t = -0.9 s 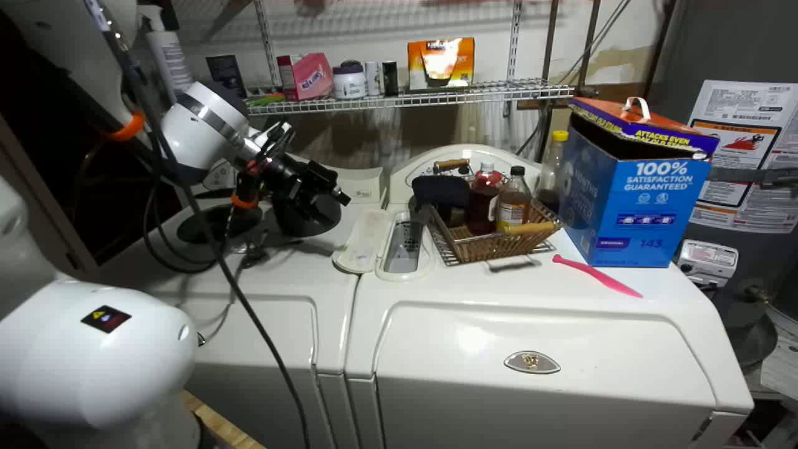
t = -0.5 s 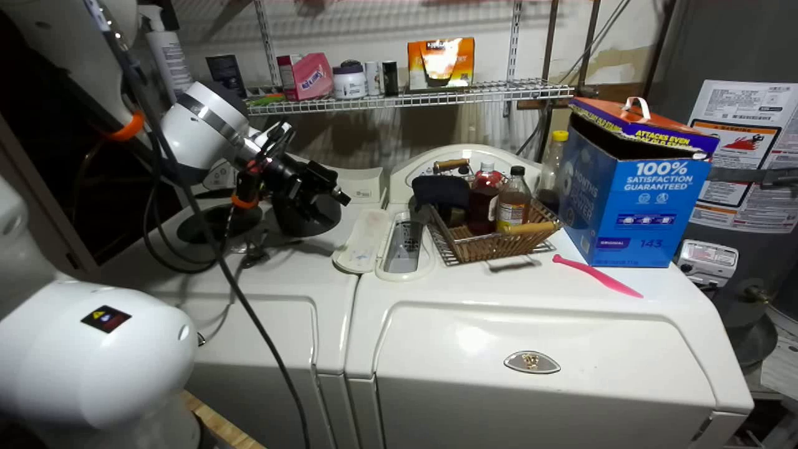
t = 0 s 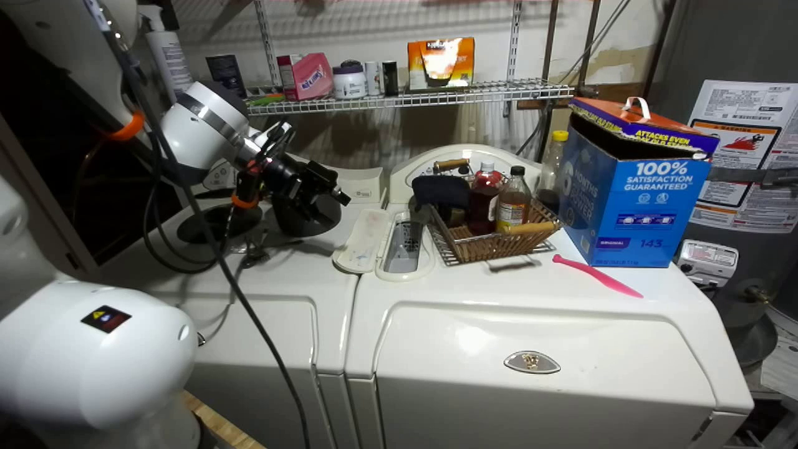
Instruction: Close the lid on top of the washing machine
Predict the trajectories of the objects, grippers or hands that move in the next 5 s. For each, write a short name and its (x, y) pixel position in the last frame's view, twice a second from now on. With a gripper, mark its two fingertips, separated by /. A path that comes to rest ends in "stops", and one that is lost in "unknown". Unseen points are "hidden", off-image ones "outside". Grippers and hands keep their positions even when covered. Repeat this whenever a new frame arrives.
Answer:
gripper: (348, 202)/(333, 224) (348, 202)/(333, 224) (344, 206)/(329, 227) (320, 208)/(299, 230) (321, 212)/(296, 232) (329, 223)/(304, 243) (336, 228)/(315, 247) (345, 230)/(326, 249) (355, 233)/(337, 252) (361, 227)/(344, 246) (370, 213)/(357, 233)

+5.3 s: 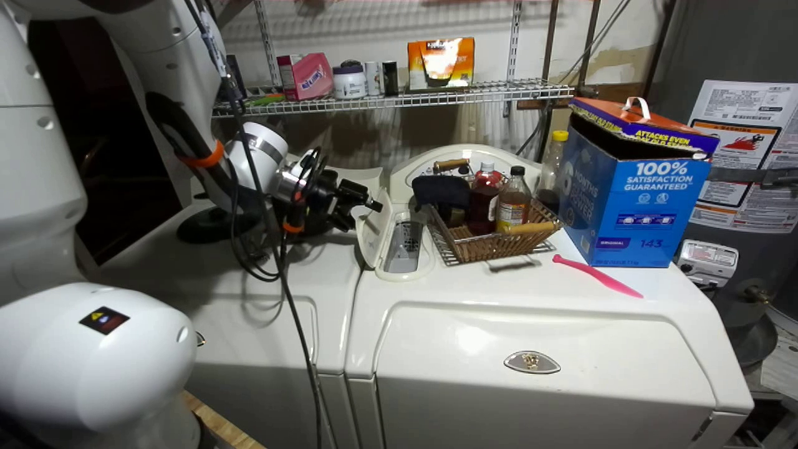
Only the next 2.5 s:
cream dispenser lid: (375, 228) (402, 242) stops
gripper: (380, 209)/(368, 228) (397, 208)/(388, 226) (391, 211)/(381, 229) (379, 198)/(363, 220) (351, 193)/(326, 213) (320, 167)/(288, 185)

